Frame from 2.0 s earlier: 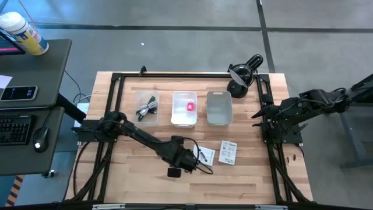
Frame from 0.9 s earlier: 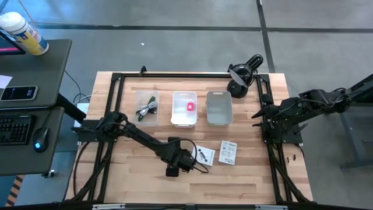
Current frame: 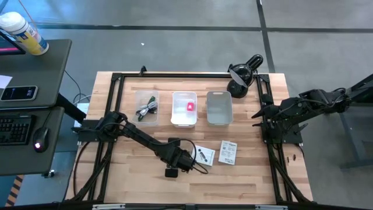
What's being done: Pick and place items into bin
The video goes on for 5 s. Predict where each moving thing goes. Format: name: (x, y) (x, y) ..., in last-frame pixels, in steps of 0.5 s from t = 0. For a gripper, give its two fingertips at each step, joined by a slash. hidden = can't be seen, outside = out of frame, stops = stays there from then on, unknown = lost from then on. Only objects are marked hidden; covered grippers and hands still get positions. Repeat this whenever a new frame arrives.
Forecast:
robot's left gripper: (175, 156)/(174, 161) (176, 155)/(175, 161) (176, 155)/(175, 161) (176, 154)/(175, 161) (177, 154)/(177, 161) (187, 133)/(187, 140) (189, 102)/(188, 109) (188, 94)/(187, 101) (188, 99)/(187, 105) stops

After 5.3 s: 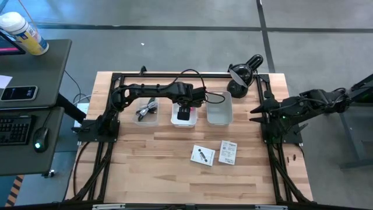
robot's left gripper: (187, 101)/(186, 108) (187, 101)/(186, 108) (186, 102)/(185, 110) (191, 101)/(189, 108) (207, 121)/(203, 128) (200, 145)/(196, 151) (201, 161)/(199, 167) (193, 161)/(192, 168) (189, 155)/(187, 162) (187, 153)/(185, 160) (189, 152)/(188, 158)
robot's right gripper: (249, 119)/(249, 114) (249, 119)/(249, 114) (249, 119)/(249, 114) (249, 120)/(249, 114) (253, 125)/(253, 120) (238, 140)/(237, 135) (232, 145)/(230, 140) (225, 149)/(224, 143) (219, 154)/(218, 149) (219, 158)/(220, 153) (217, 160)/(218, 155)

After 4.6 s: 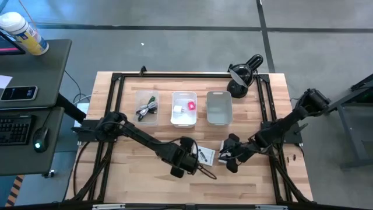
robot's left gripper: (188, 153)/(186, 159) (189, 151)/(187, 157) (186, 146)/(185, 153) (189, 153)/(188, 159) (189, 154)/(188, 161) (192, 155)/(191, 162) (190, 155)/(189, 161) (191, 158)/(190, 164) (191, 157)/(190, 164) (196, 154)/(195, 160) (201, 155)/(199, 161)
robot's right gripper: (219, 159)/(219, 154) (217, 161)/(217, 156) (215, 162)/(215, 157) (215, 162)/(215, 157) (214, 162)/(214, 157) (213, 164)/(213, 159) (210, 165)/(210, 159) (212, 157)/(211, 151) (209, 157)/(208, 151) stops

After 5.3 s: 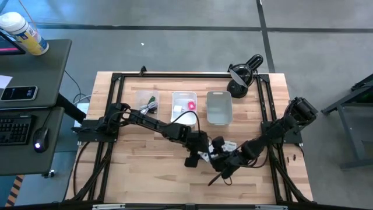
robot's left gripper: (203, 157)/(201, 163) (204, 161)/(202, 167) (195, 159)/(193, 165) (194, 152)/(192, 158) (194, 149)/(192, 155) (193, 150)/(191, 156) (193, 148)/(192, 154) (192, 146)/(192, 152) (193, 148)/(192, 155) (194, 161)/(193, 167) (196, 163)/(195, 170)
robot's right gripper: (209, 156)/(208, 150) (206, 148)/(206, 143) (213, 157)/(212, 151) (215, 161)/(215, 156) (215, 156)/(215, 150) (213, 158)/(213, 153) (213, 155)/(214, 151) (211, 152)/(213, 149) (211, 153)/(213, 150) (212, 154)/(213, 151) (211, 156)/(212, 153)

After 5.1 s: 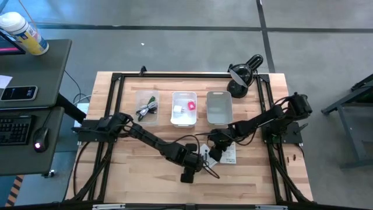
white box with adapter picture: (206, 156) (206, 158) (204, 160) (205, 162) (206, 160) (210, 155) (217, 138) (222, 120) (223, 107) stops
robot's left gripper: (196, 163)/(195, 170) (197, 163)/(196, 169) (197, 165)/(197, 166) (197, 163)/(197, 164) (195, 163)/(195, 164) (193, 158)/(193, 159) (187, 148)/(187, 149) (188, 146)/(188, 147) (188, 137)/(188, 138) (185, 140)/(185, 141) (185, 140)/(185, 141)
robot's right gripper: (210, 157)/(212, 154) (208, 158)/(209, 155) (208, 161)/(210, 159) (205, 162)/(206, 159) (205, 159)/(205, 159) (209, 154)/(210, 154) (215, 139)/(216, 138) (222, 119)/(223, 118) (224, 107)/(224, 107) (221, 106)/(222, 105) (219, 108)/(221, 107)

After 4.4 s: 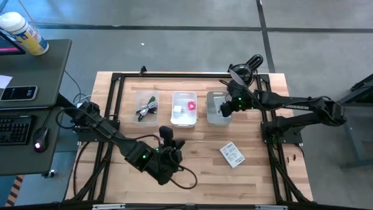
white box with adapter picture: (222, 107) (221, 107) (219, 107) (217, 108) (215, 110) stops
robot's left gripper: (185, 139)/(185, 140) (185, 140)/(185, 141) (185, 140)/(185, 141) (185, 140)/(185, 141) (185, 140)/(185, 141) (185, 141)/(185, 142) (196, 147)/(196, 148) (207, 154)/(207, 155) (211, 159)/(210, 160) (211, 164)/(211, 165) (215, 162)/(215, 163)
robot's right gripper: (222, 106)/(223, 106) (220, 108)/(222, 107) (219, 107)/(221, 106) (218, 108)/(220, 106) (218, 107)/(221, 105) (223, 111)/(225, 109) (234, 129)/(236, 126) (240, 139)/(242, 135) (239, 144)/(242, 141) (245, 146)/(248, 142) (245, 149)/(248, 146)

